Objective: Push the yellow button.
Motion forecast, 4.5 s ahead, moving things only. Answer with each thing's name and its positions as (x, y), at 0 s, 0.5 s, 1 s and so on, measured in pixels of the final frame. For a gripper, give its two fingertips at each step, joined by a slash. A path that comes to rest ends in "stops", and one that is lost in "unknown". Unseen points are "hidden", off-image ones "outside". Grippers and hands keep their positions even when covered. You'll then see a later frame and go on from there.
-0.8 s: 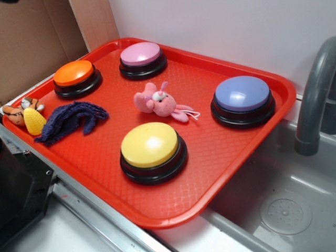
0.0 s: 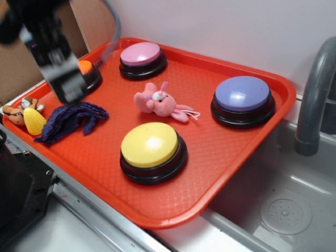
robot's right gripper: (55, 64)/(76, 90) (92, 110)/(110, 138) (122, 104)/(142, 129) (123, 104)/(142, 129) (138, 130)/(155, 159) (142, 132)/(158, 161) (136, 101)/(152, 131) (125, 93)/(143, 118) (118, 88)/(136, 113) (119, 79)/(137, 105)

